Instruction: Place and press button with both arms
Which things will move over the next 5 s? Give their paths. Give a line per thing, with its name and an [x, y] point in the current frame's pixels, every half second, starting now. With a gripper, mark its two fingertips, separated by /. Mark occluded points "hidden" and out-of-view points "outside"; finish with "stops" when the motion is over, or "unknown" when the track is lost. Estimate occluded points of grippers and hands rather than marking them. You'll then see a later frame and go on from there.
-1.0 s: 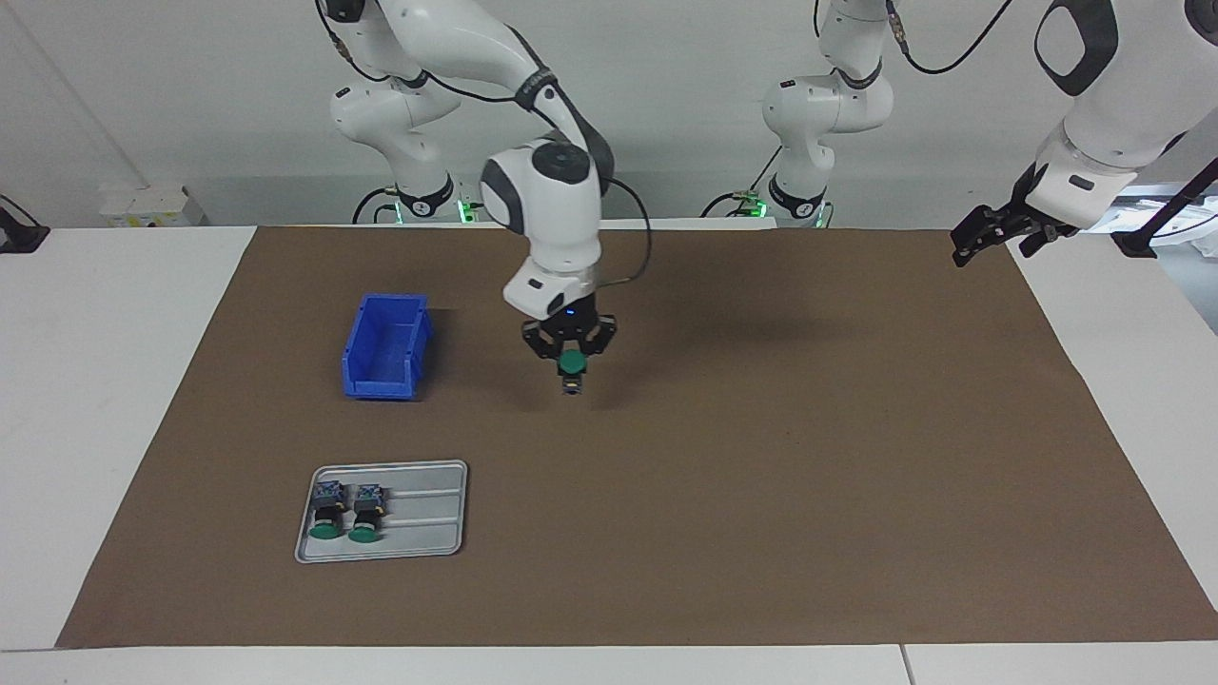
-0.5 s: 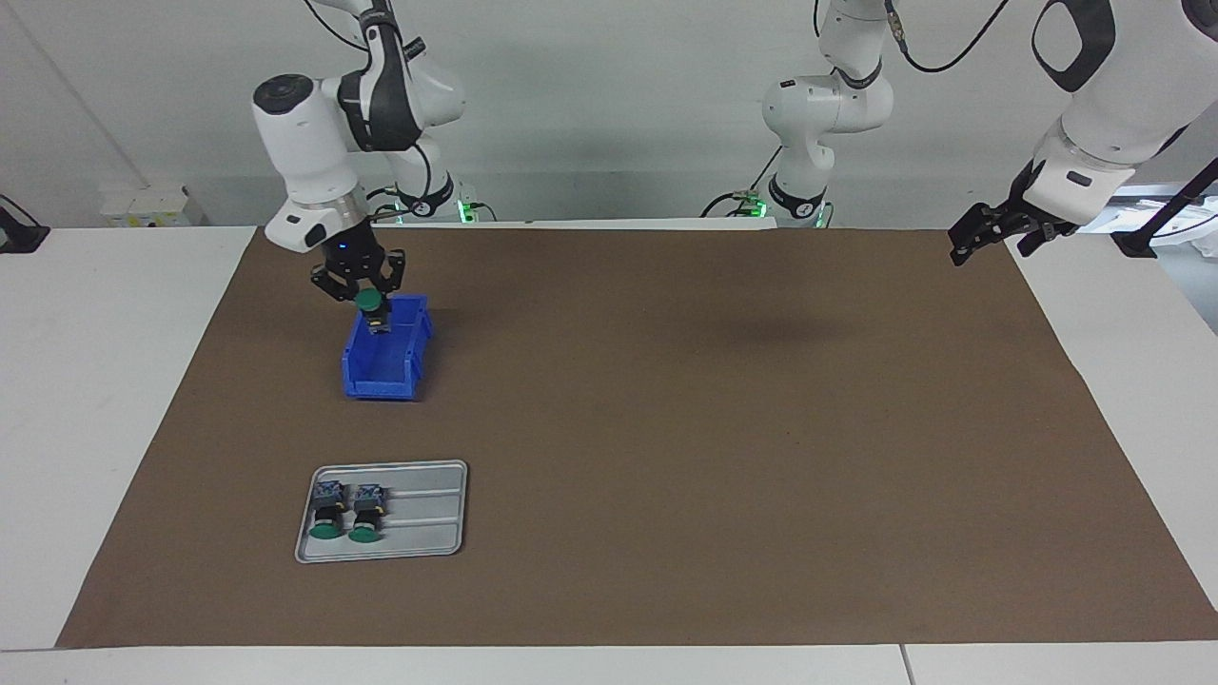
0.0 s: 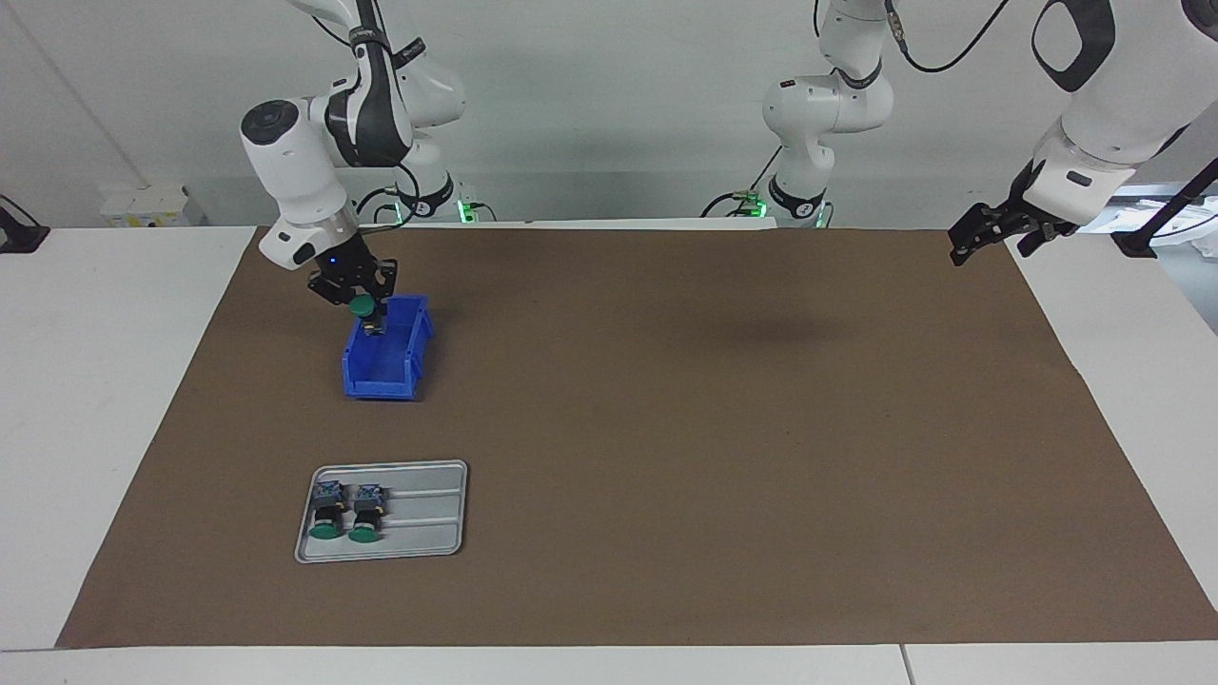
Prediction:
green push button: [367, 314] [380, 332] [385, 345] stops
robot's right gripper: [368, 316]/[386, 313] [382, 333]/[399, 331] [383, 344]/[400, 342] [379, 344]/[404, 341] [366, 332]/[395, 328] [285, 267]/[348, 261] [226, 240]/[299, 239] [204, 244]/[275, 246] [216, 245]/[288, 244] stops

